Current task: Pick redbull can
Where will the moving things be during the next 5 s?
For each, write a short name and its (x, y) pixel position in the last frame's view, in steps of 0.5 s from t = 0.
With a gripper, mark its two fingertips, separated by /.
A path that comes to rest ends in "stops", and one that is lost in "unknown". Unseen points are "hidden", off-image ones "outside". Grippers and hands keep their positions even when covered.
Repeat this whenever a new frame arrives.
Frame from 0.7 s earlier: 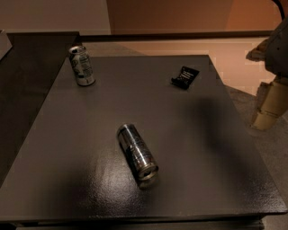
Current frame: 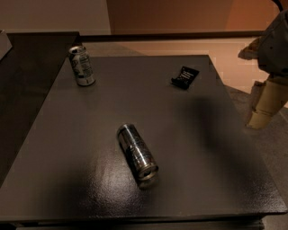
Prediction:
robot gripper: (239, 56)/(251, 127) (207, 57)/(232, 130) (175, 59)/(214, 133) (147, 62)/(199, 135) (126, 69)/(189, 134) (111, 78)/(185, 127) (99, 92)/(182, 124) (94, 105)/(179, 123) (93, 120)/(176, 127) (94, 134)/(174, 134) (101, 143)/(172, 141)

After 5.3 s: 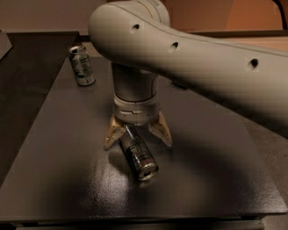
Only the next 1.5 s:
silver and blue Red Bull can: (137, 152) (142, 153) (140, 152) (139, 136)
robot gripper: (106, 149)/(170, 146) (122, 150)/(155, 150) (126, 149)/(153, 149) (125, 132)/(153, 135)

